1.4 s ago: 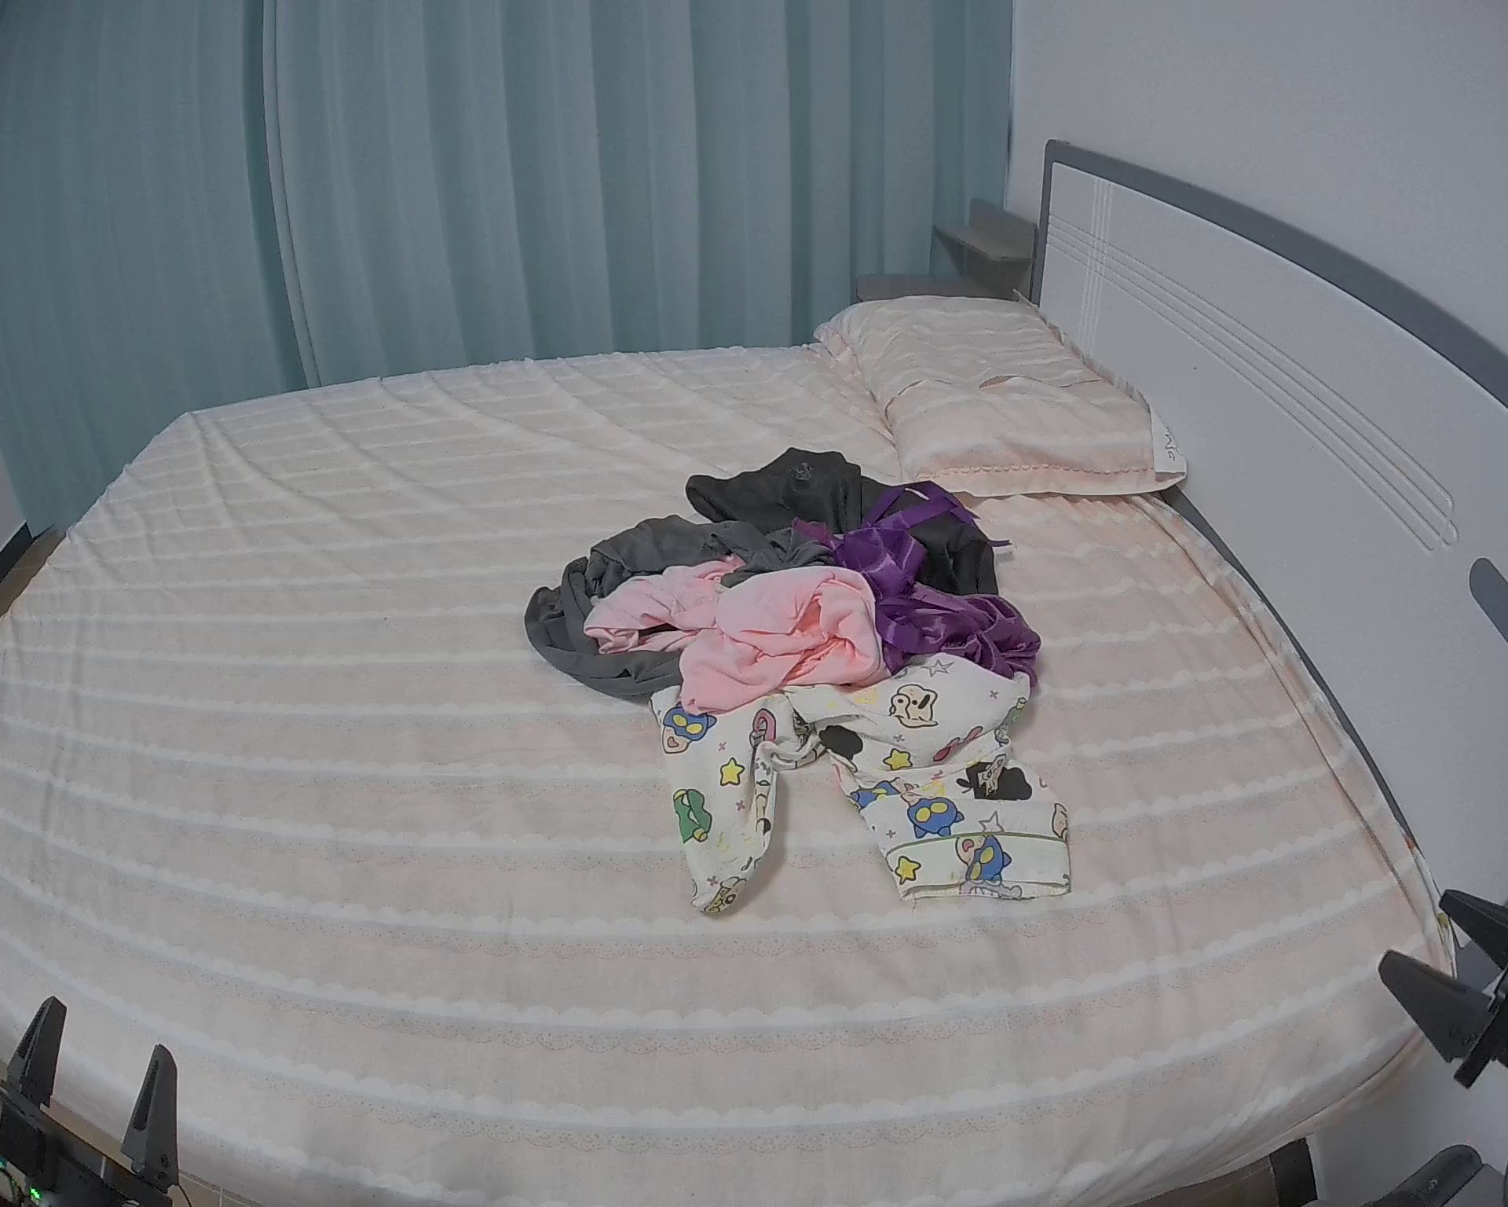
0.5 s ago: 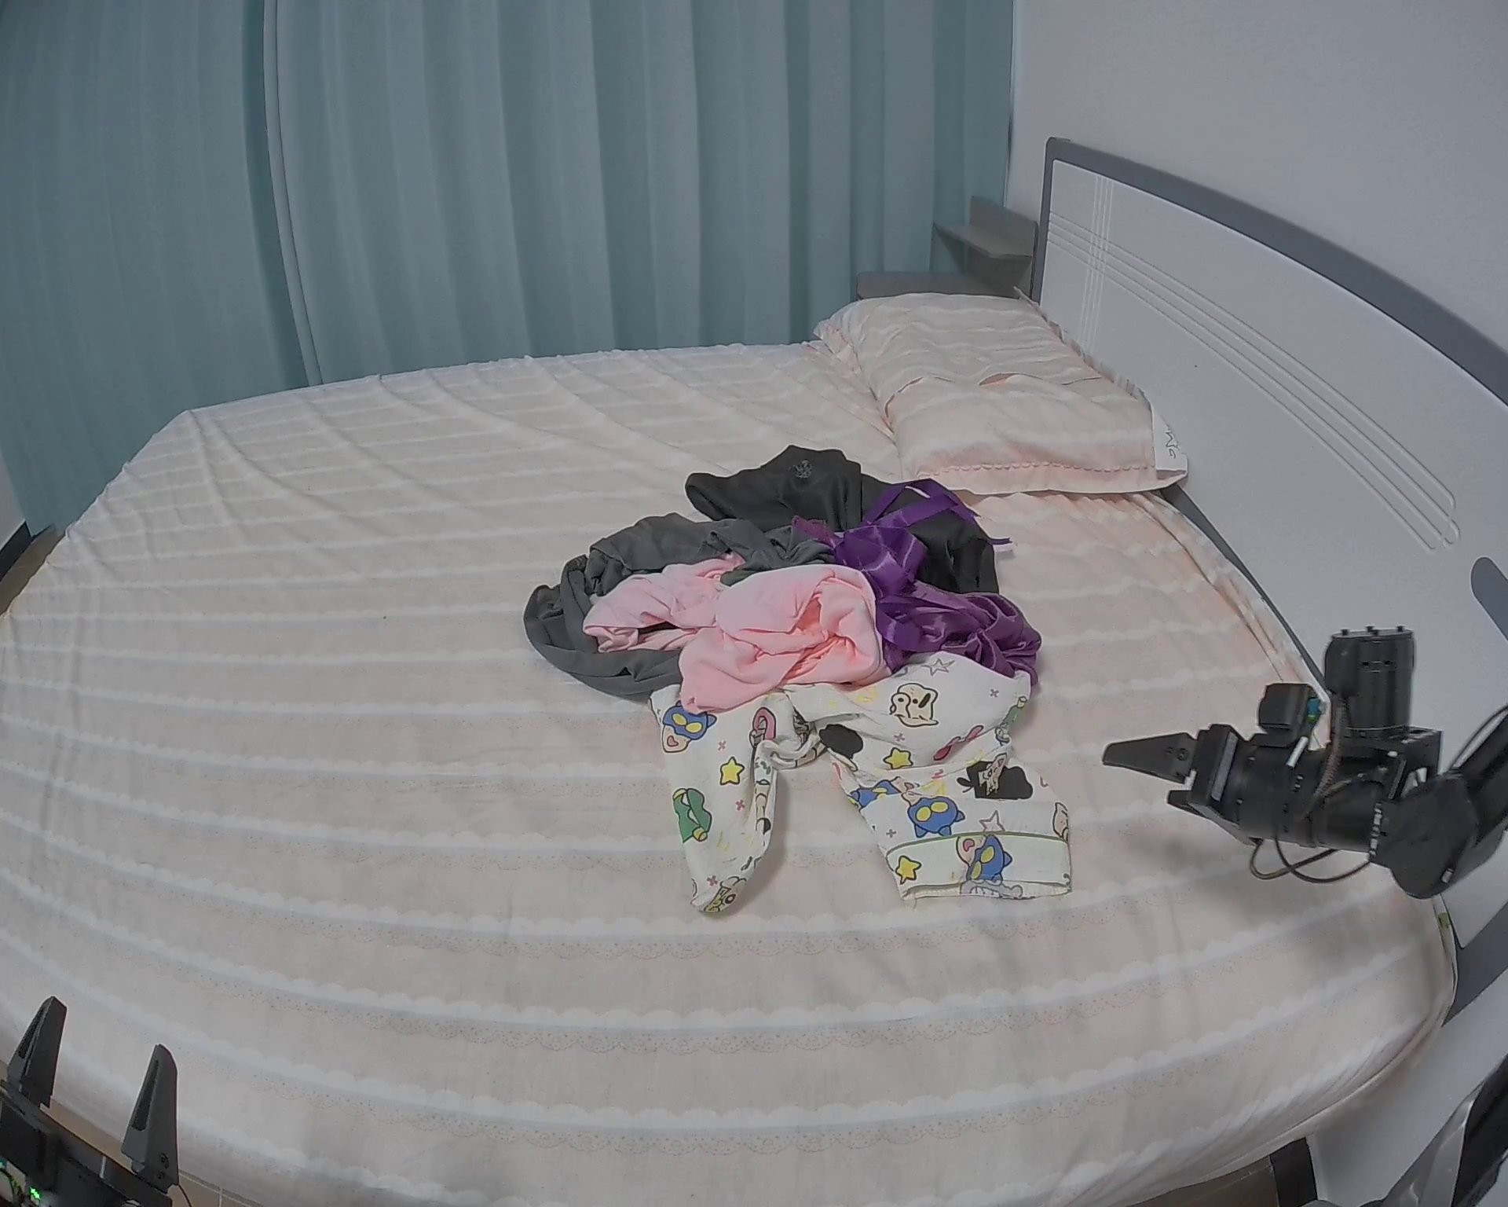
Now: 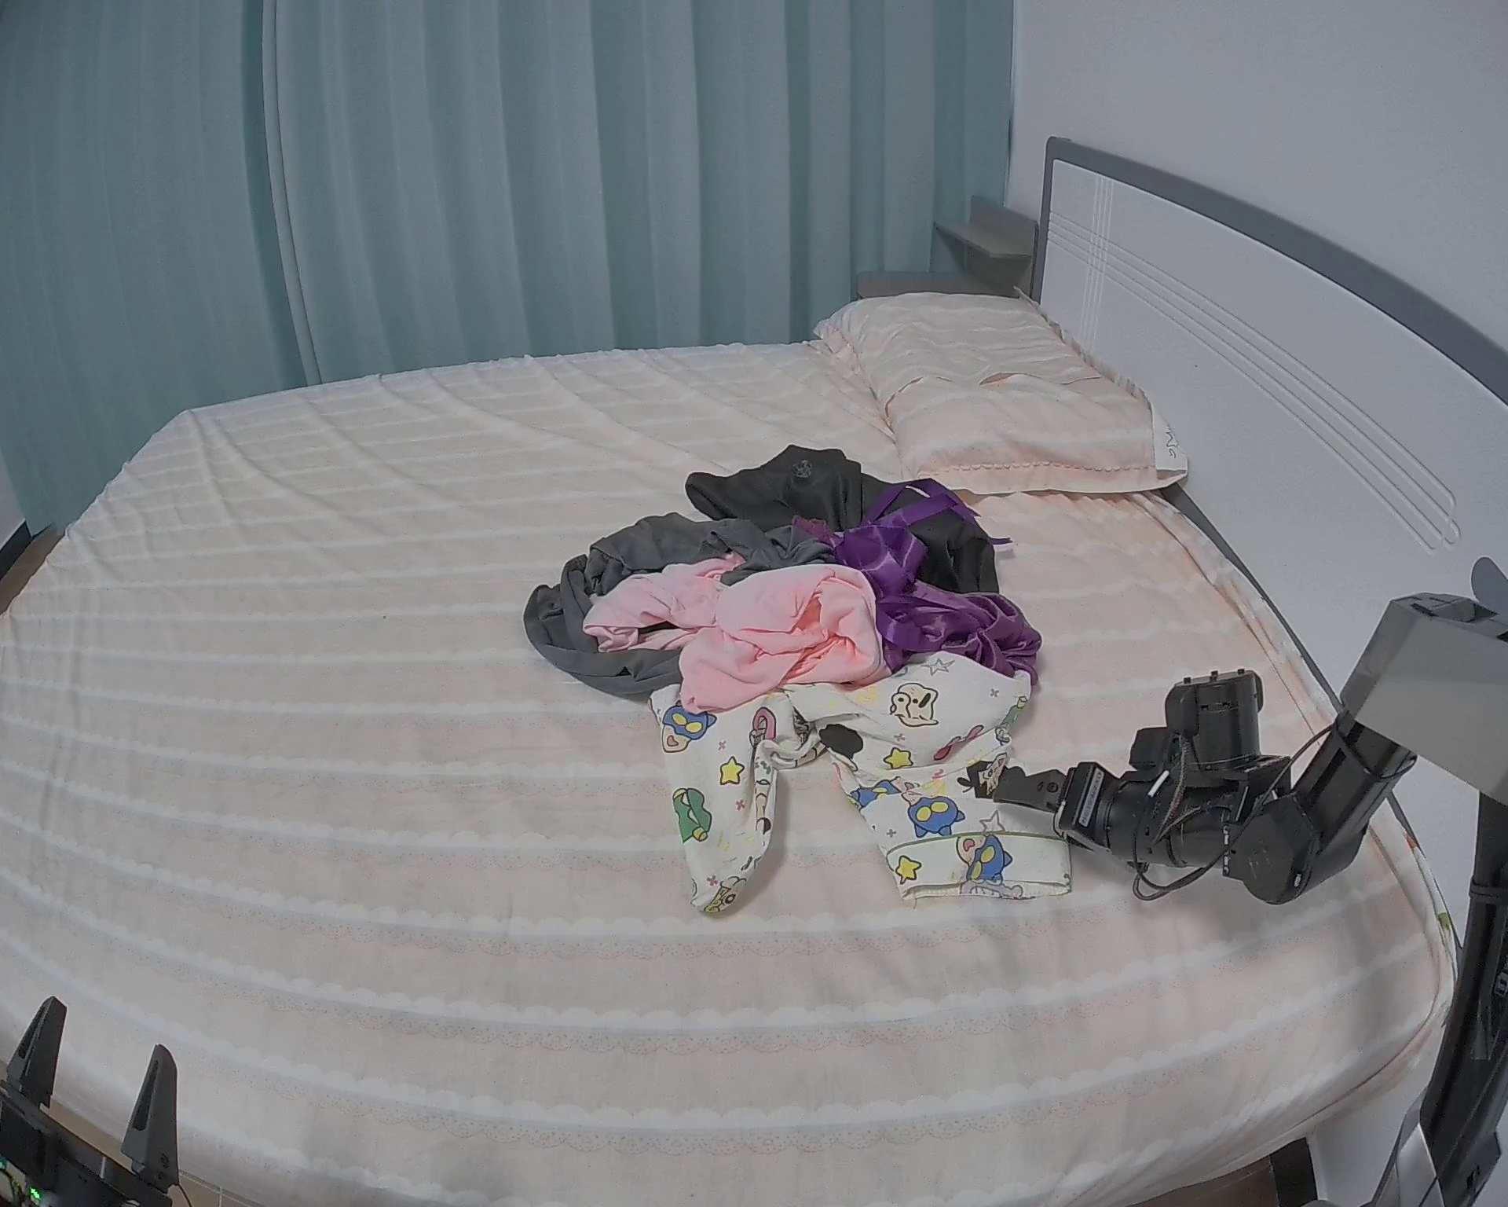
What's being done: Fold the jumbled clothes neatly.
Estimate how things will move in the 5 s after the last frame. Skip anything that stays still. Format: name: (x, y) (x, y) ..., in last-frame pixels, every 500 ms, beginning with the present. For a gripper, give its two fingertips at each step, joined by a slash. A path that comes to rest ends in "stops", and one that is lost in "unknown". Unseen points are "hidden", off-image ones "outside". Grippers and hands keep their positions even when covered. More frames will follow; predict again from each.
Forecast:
white cartoon-print pajama top: (862, 768) (864, 767) (866, 765) (891, 771) (926, 800) (950, 806) (960, 804) (961, 804) (958, 800) (955, 802) (938, 809)
robot's left gripper: (59, 1002)/(162, 1049) (60, 1003)/(162, 1049) (60, 1002)/(162, 1049) (61, 1002)/(166, 1052) (66, 992)/(178, 1062) (127, 901)/(232, 1021) (378, 901)/(491, 1005) (562, 883)/(679, 944) (663, 841)/(773, 872) (702, 843)/(733, 846) (664, 832)/(674, 833)
robot's right gripper: (1001, 791)/(1069, 834) (935, 824)/(1009, 857) (976, 834)/(982, 837) (1029, 866)/(1034, 869) (1125, 874)/(1128, 875) (1191, 847)/(1190, 849) (1221, 824)/(1219, 826) (1215, 824)/(1213, 827) (1200, 803)/(1197, 806) (1196, 799)/(1194, 803) (1205, 783)/(1204, 787)

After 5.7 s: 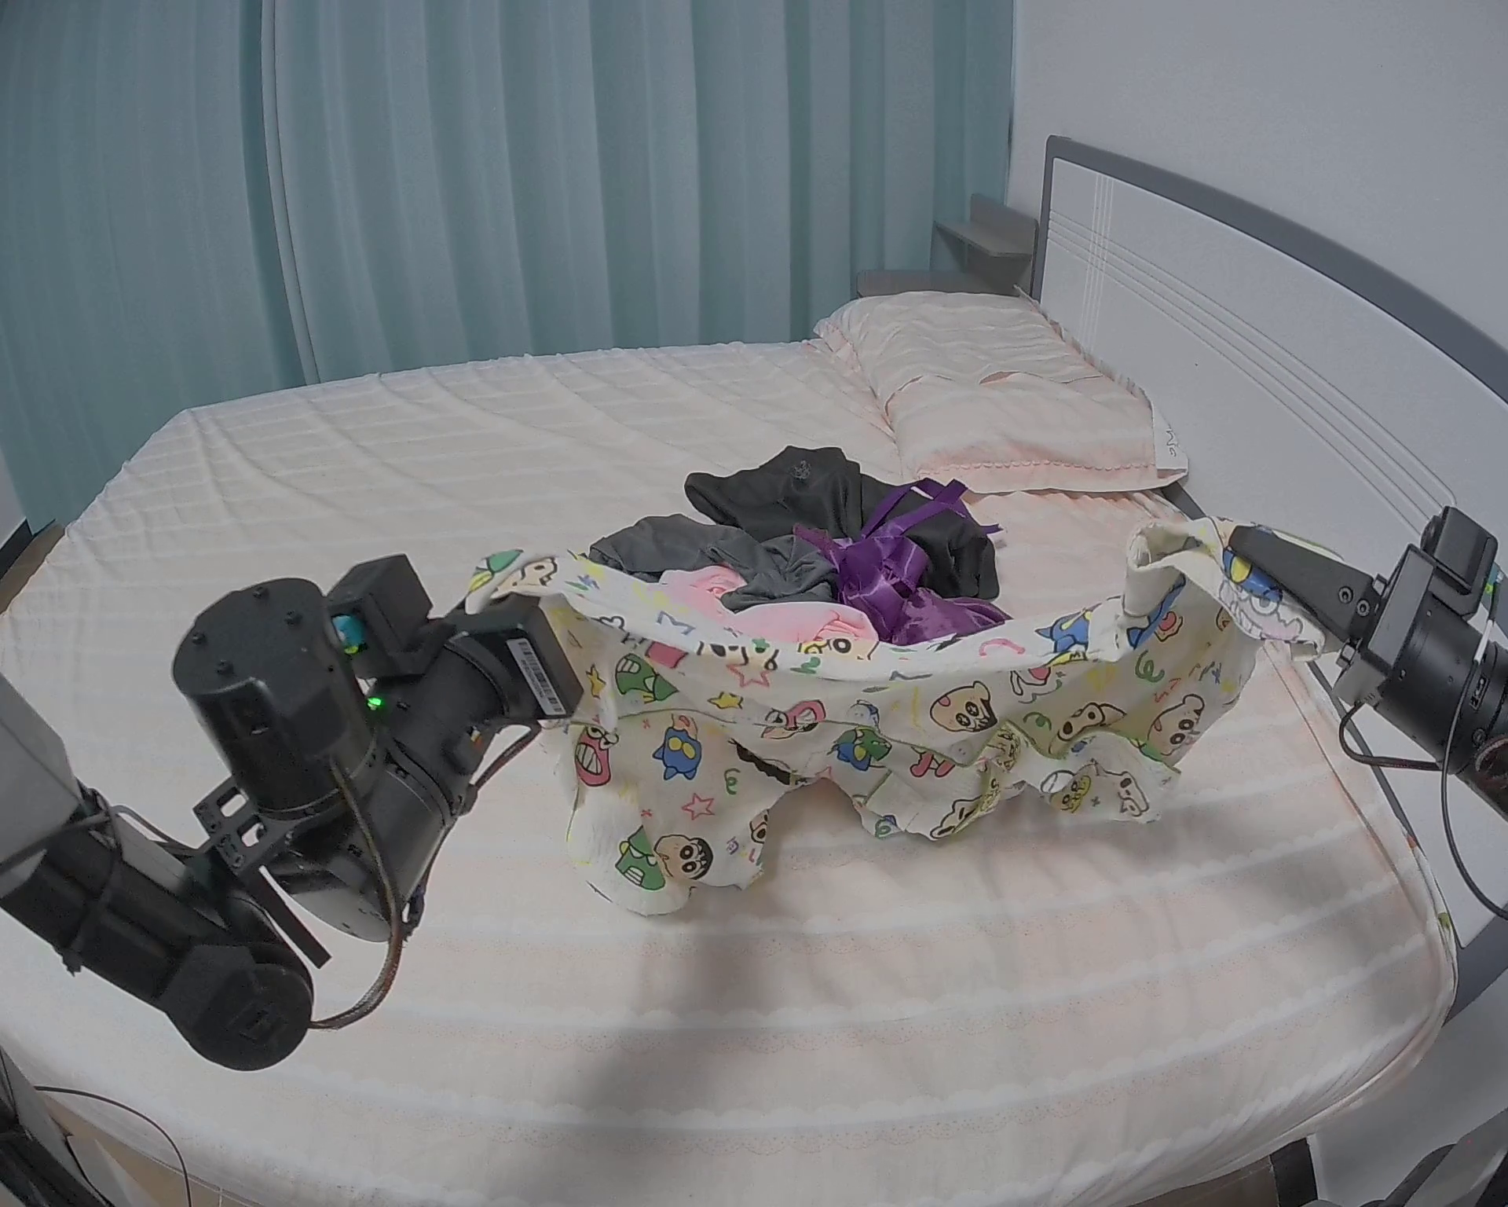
white cartoon-print pajama top: (860, 707) (844, 806) (844, 806) (839, 764) (846, 775) (854, 786) (860, 797) (859, 807) (858, 818) (862, 802) (844, 745)
robot's left gripper: (518, 570)/(530, 568) (463, 691)/(475, 688) (475, 742)/(486, 740) (462, 723)/(473, 719) (450, 713)/(461, 709) (421, 694)/(431, 689) (415, 691)/(426, 686) (415, 693)/(426, 688) (416, 697)/(427, 692) (409, 695)/(419, 690) (365, 654)/(375, 648)
robot's right gripper: (1236, 538)/(1236, 543) (1184, 692)/(1185, 696) (1169, 718)/(1170, 722) (1176, 711)/(1177, 716) (1175, 693)/(1176, 697) (1174, 669)/(1175, 673) (1171, 658)/(1172, 663) (1169, 650)/(1170, 655) (1178, 653)/(1179, 658) (1196, 645)/(1198, 651) (1307, 585)/(1304, 592)

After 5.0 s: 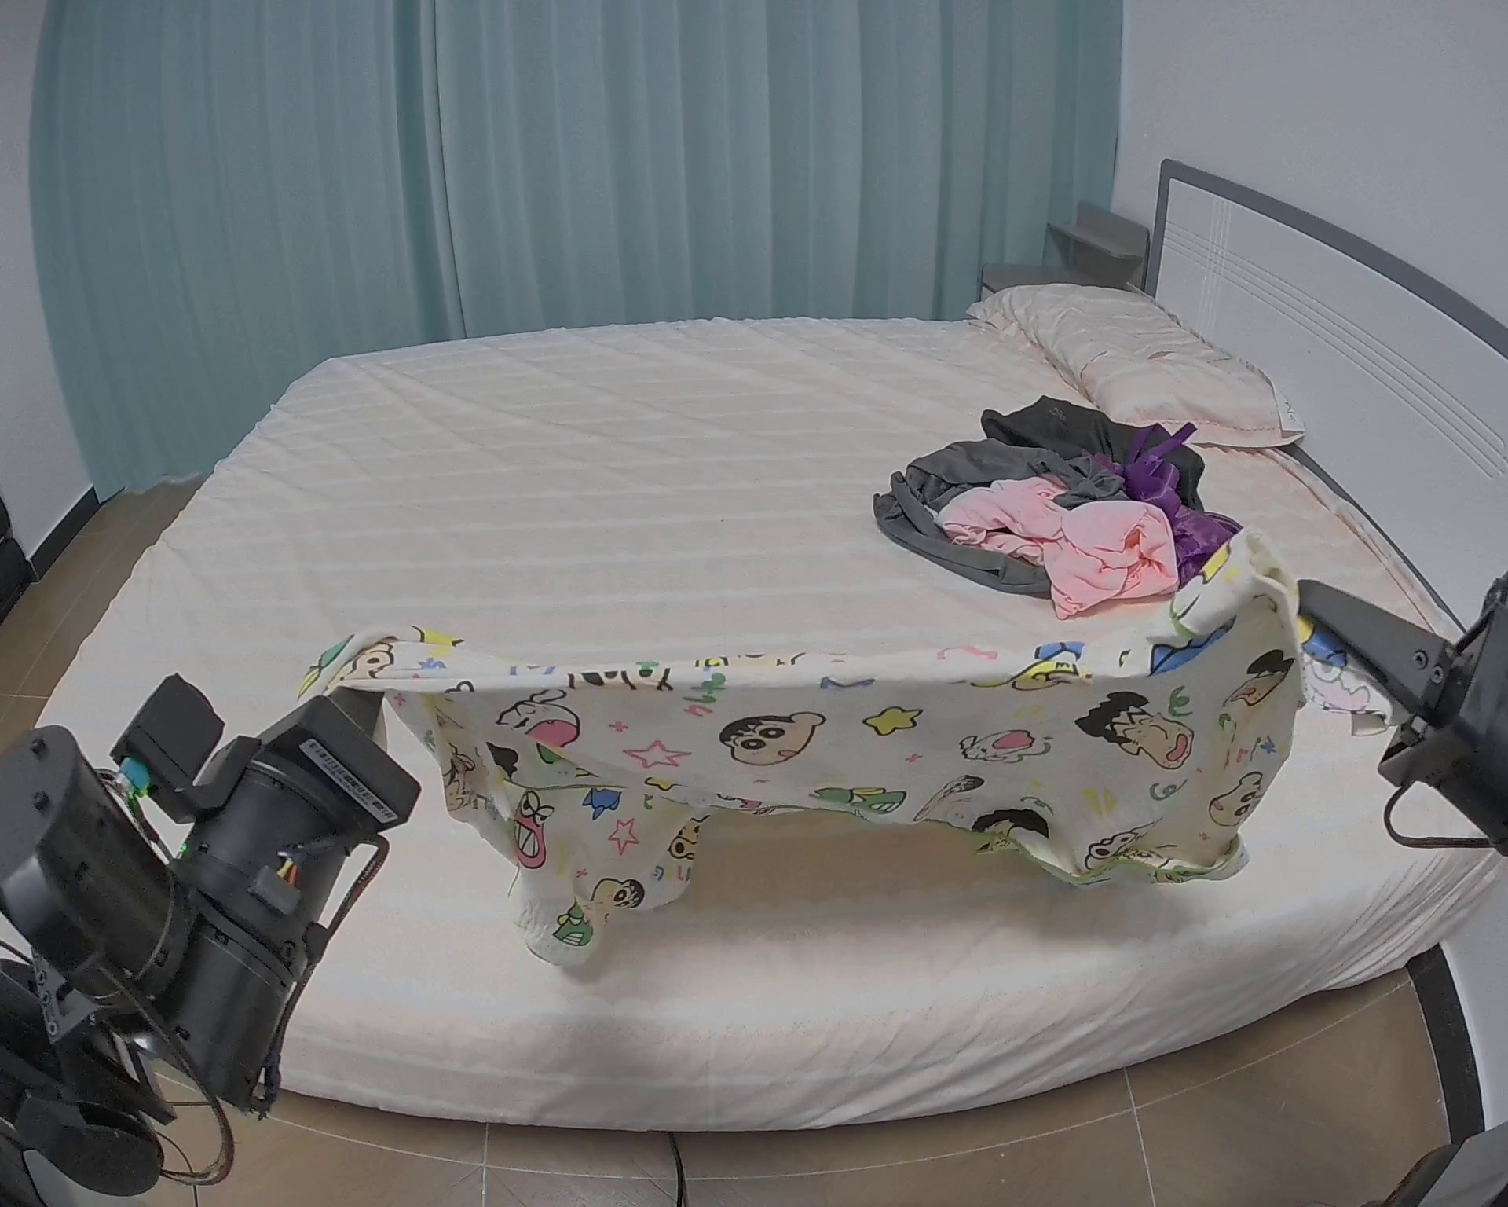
white cartoon-print pajama top: (844, 745) (852, 744) (860, 743) (821, 762) (800, 817) (783, 877) (766, 918) (759, 932) stops
robot's left gripper: (365, 654)/(375, 648) (249, 566)/(258, 559) (293, 549)/(303, 542) (371, 569)/(382, 563) (425, 600)/(436, 595) (467, 633)/(476, 629) (435, 677)/(538, 636) (395, 642)/(494, 607) (366, 639)/(467, 605) (362, 742)/(460, 689) (381, 770)/(481, 716)
robot's right gripper: (1307, 585)/(1304, 592) (1485, 430)/(1476, 439) (1372, 343)/(1368, 354) (1218, 360)/(1218, 370) (1132, 423)/(1134, 432) (1069, 497)/(1072, 504) (996, 512)/(1044, 585) (995, 568)/(1046, 636) (1066, 708)/(1118, 764) (1095, 832)/(1149, 870) (1083, 879)/(1126, 903)

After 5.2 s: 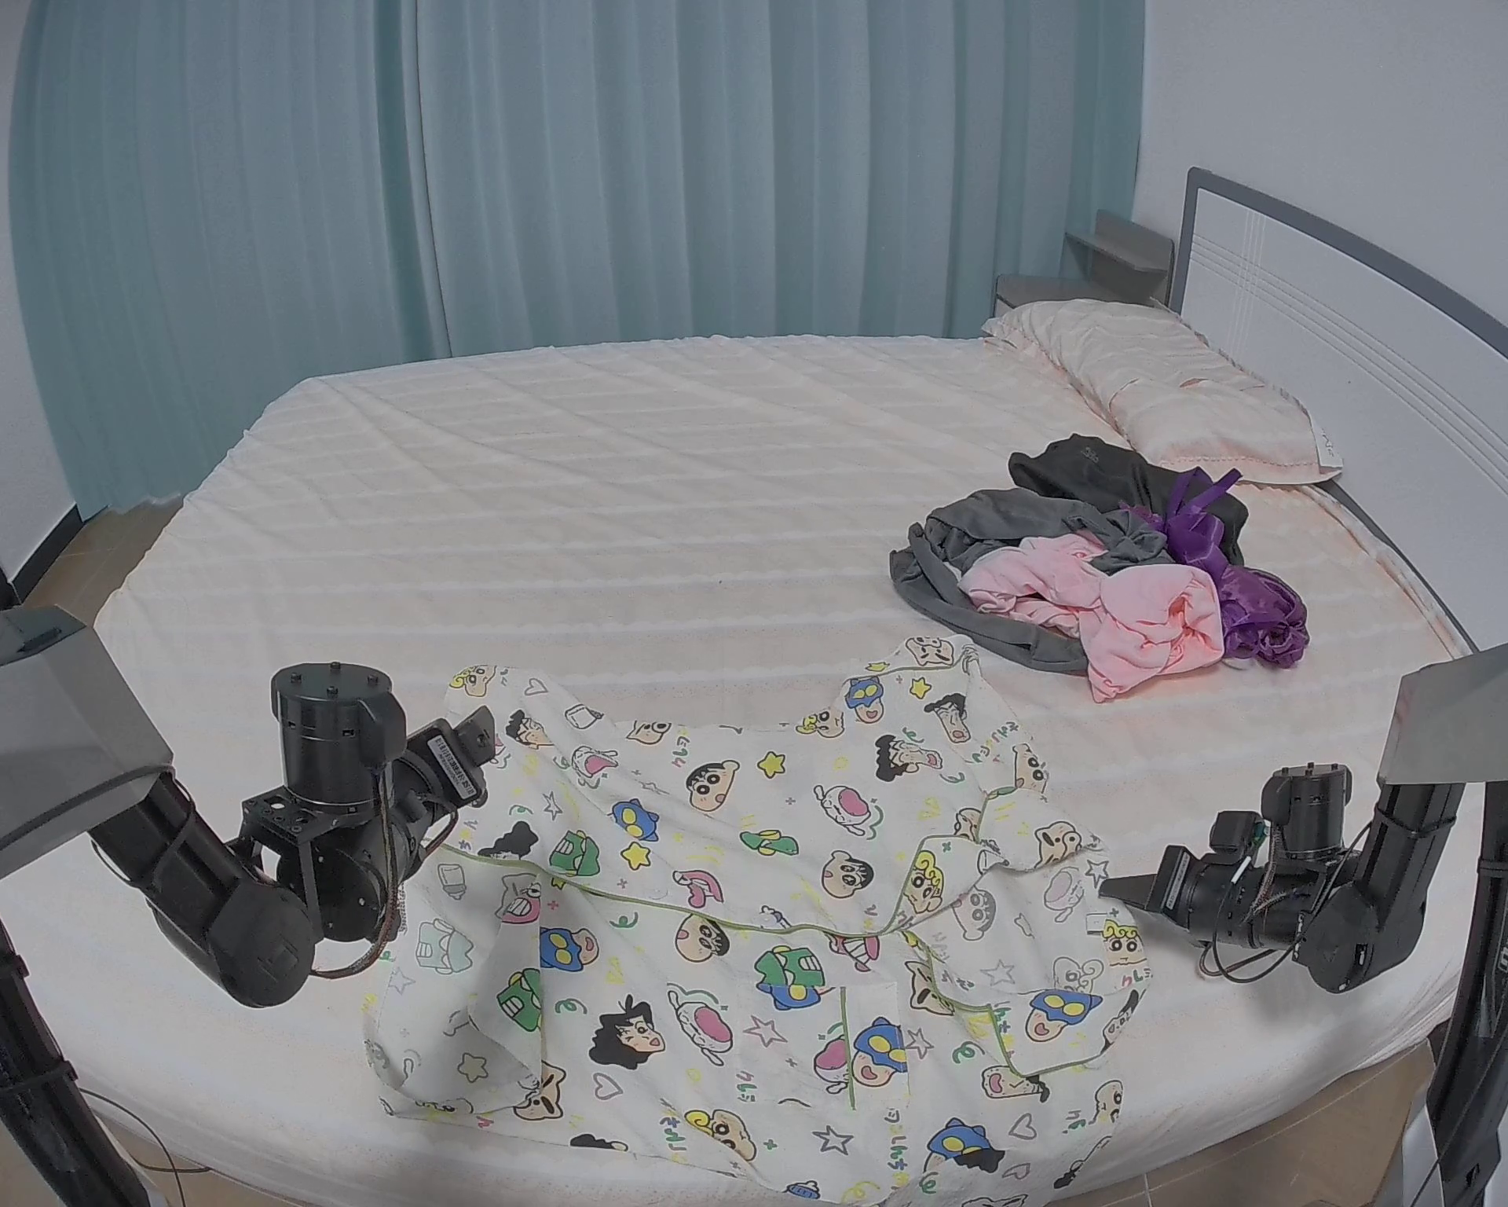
white cartoon-print pajama top: (759, 933) (779, 928) (799, 923) (816, 916) (820, 900) (823, 884) (825, 871) (825, 868) (822, 868) stops
robot's left gripper: (380, 773)/(480, 718) (355, 798)/(458, 746) (341, 848)/(443, 800) (383, 883)/(488, 834) (398, 958)/(505, 914) (428, 1013)/(525, 953) (491, 962)/(585, 892) (553, 980)/(644, 911) (551, 914)/(556, 909) (452, 833)/(457, 829) (418, 829)/(481, 790)
robot's right gripper: (1104, 885)/(1110, 889) (1165, 837)/(1167, 839) (1210, 777)/(1212, 779) (1186, 776)/(1223, 817) (1216, 774)/(1253, 834) (1201, 805)/(1234, 873) (1184, 811)/(1214, 882) stops

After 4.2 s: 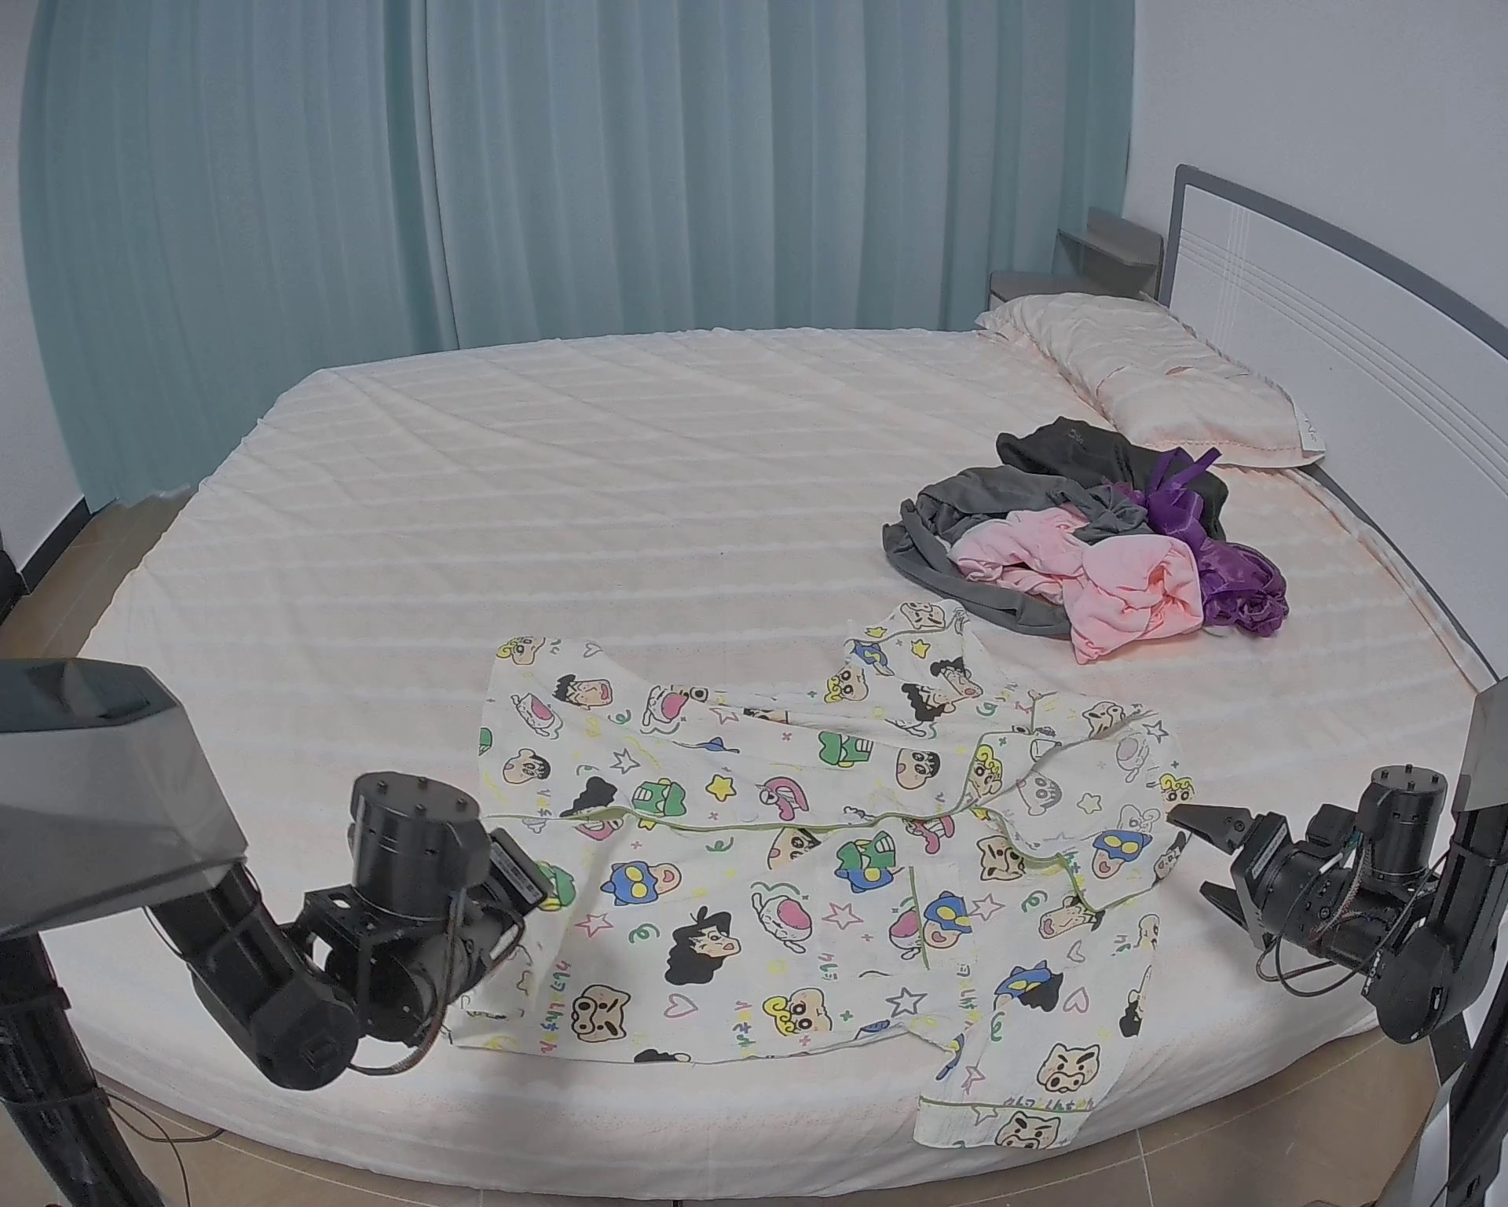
white cartoon-print pajama top: (820, 868) (815, 868) (809, 868) (809, 857) (811, 844) (811, 836) (812, 829) stops
robot's left gripper: (504, 867)/(509, 863) (459, 831)/(464, 827) (393, 825)/(475, 769) (360, 892)/(441, 835) (406, 993)/(480, 925) (434, 995)/(507, 924) (460, 953)/(467, 945) (446, 956)/(450, 952) (440, 950)/(445, 945) stops
robot's right gripper: (1176, 813)/(1206, 886) (1175, 814)/(1205, 886) (1175, 817)/(1205, 890) (1175, 839)/(1208, 911) (1158, 866)/(1193, 936) (1143, 882)/(1181, 950) (1085, 936)/(1142, 982) (1067, 915)/(1128, 957) (1077, 893)/(1137, 933) (1109, 850)/(1113, 852) (1085, 808)/(1145, 847)

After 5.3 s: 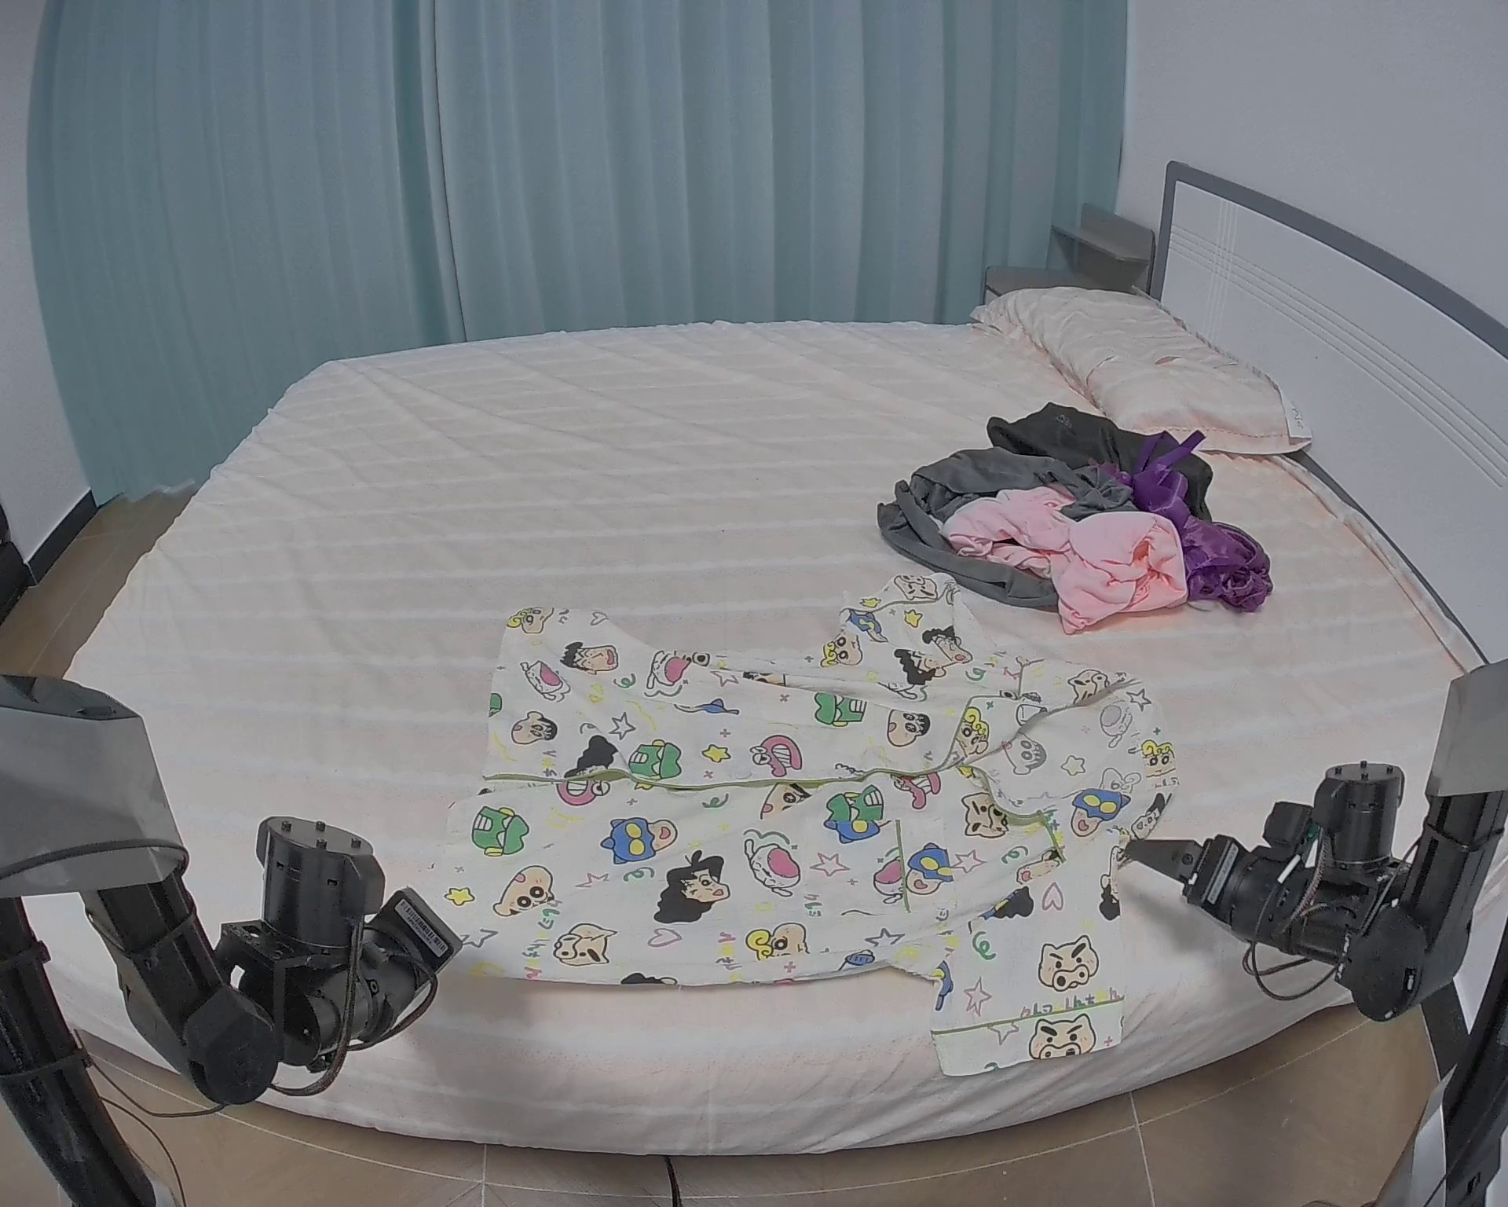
white cartoon-print pajama top: (811, 818) (811, 820) (811, 822) (806, 830) (801, 842) (799, 846) (799, 846) (799, 873) (800, 918) (801, 963) (801, 981)
robot's left gripper: (435, 942)/(439, 938) (442, 947)/(446, 943) (447, 949)/(451, 945) (434, 958)/(438, 954) (437, 1022)/(442, 1019) (395, 1048)/(480, 1000) (374, 992)/(458, 926) (377, 975)/(455, 901) (380, 977)/(457, 902) (381, 978)/(458, 905) (387, 996)/(464, 923)
robot's right gripper: (1131, 849)/(1187, 890) (1074, 994)/(1143, 1009) (1052, 1003)/(1121, 1013) (1100, 1043)/(1105, 1043) (1122, 1058)/(1127, 1059) (1096, 1043)/(1167, 1053) (1135, 961)/(1200, 992) (1137, 935)/(1199, 970) (1128, 884)/(1190, 920) (1073, 744)/(1139, 790) (983, 690)/(1056, 733)

